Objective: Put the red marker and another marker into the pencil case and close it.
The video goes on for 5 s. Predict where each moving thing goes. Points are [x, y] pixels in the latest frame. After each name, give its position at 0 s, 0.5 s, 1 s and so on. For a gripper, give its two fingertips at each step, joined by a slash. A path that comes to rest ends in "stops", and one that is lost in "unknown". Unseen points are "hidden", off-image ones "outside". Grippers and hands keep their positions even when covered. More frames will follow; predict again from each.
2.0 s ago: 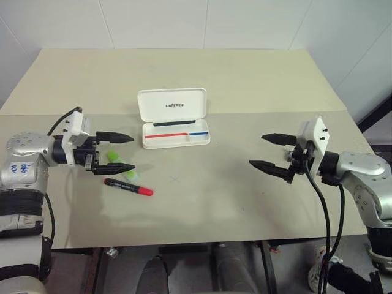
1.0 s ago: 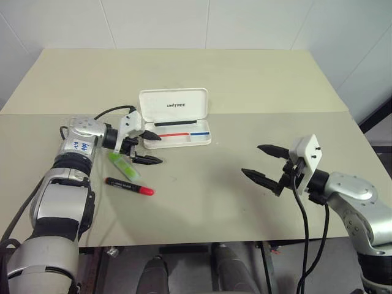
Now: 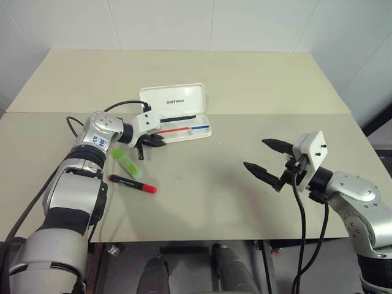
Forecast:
white pencil case: [175, 114] [187, 122] [202, 133] [209, 149] [218, 155] [220, 154] [219, 154] [217, 154] stops
left gripper: [164, 138]/[167, 144] [171, 148]/[173, 154] [180, 161]/[181, 167] [188, 177]/[188, 183] [197, 181]/[198, 186] [204, 179]/[204, 192] [211, 177]/[210, 203] [188, 176]/[184, 205] [153, 177]/[144, 205] [149, 180]/[144, 199] [146, 184]/[143, 193]
right gripper: [262, 140]/[243, 162] [268, 145]/[253, 168] [274, 150]/[264, 176] [277, 150]/[267, 178] [276, 151]/[266, 177] [275, 151]/[265, 177] [274, 149]/[265, 175] stops

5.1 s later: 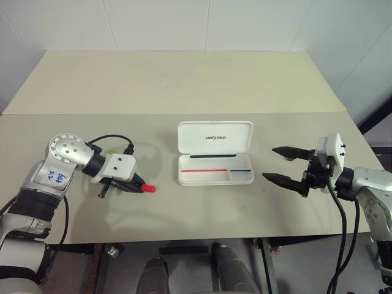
black marker with red cap: [132, 184] [161, 166] [200, 159] [211, 153] [215, 151] [217, 159] stops
left gripper: [146, 184]/[143, 192] [174, 163]/[174, 172] [211, 154]/[212, 163] [222, 148]/[223, 157] [226, 147]/[227, 154] [229, 143]/[230, 162] [202, 142]/[200, 168] [156, 146]/[149, 171] [139, 155]/[127, 179] [132, 165]/[118, 184] [139, 160]/[133, 173]

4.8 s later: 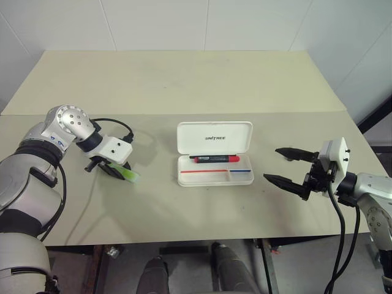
green highlighter: [121, 170] [123, 167] [123, 167] [123, 167] [123, 167] [122, 168] [140, 160] [180, 140] [208, 159] [211, 166] [214, 169]
left gripper: [131, 170]/[125, 179] [152, 146]/[145, 163] [138, 149]/[129, 172] [133, 155]/[123, 178] [133, 160]/[122, 183] [130, 165]/[126, 178] [148, 154]/[147, 166] [187, 132]/[186, 148] [216, 152]/[215, 165] [217, 160]/[216, 172] [220, 164]/[219, 176]
right gripper: [274, 150]/[263, 175] [275, 151]/[264, 176] [275, 151]/[264, 176] [275, 152]/[264, 176] [275, 152]/[264, 176] [275, 154]/[263, 178] [274, 153]/[263, 177] [276, 153]/[265, 177] [279, 153]/[269, 180] [280, 156]/[269, 181] [281, 157]/[268, 182]

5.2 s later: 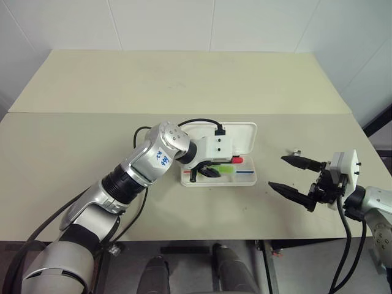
green highlighter: [216, 170] [208, 178] stops
small gray eraser: [295, 156] [295, 156] [295, 156] [294, 156] [287, 153] [274, 149] [252, 157] [244, 169] [242, 176] stops
left gripper: [222, 164]/[221, 176] [220, 156]/[217, 184] [223, 156]/[221, 185] [214, 159]/[207, 194] [200, 156]/[191, 190] [189, 150]/[182, 183] [177, 151]/[171, 182] [173, 159]/[167, 190] [173, 160]/[168, 191] [173, 145]/[171, 170] [174, 126]/[174, 130]
right gripper: [281, 157]/[268, 183] [281, 158]/[268, 183] [291, 150]/[274, 168] [305, 147]/[283, 154] [297, 150]/[278, 153] [277, 145]/[267, 149] [252, 155]/[248, 160] [246, 165]/[243, 172] [244, 159]/[242, 184] [252, 153]/[251, 180] [259, 148]/[256, 177]

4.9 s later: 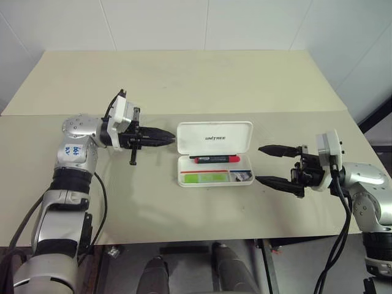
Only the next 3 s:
white pencil case: [214, 154] [216, 154] [219, 154] [221, 168] stops
left gripper: [175, 136]/[175, 141] [174, 114]/[174, 117] [183, 131]/[183, 135] [193, 146]/[193, 149] [199, 165]/[198, 168] [199, 153]/[199, 156] [200, 141]/[200, 144]
right gripper: [258, 149]/[255, 178] [264, 146]/[260, 174] [268, 146]/[263, 174] [295, 142]/[293, 167] [292, 134]/[290, 163] [289, 133]/[287, 162] [285, 132]/[284, 162]

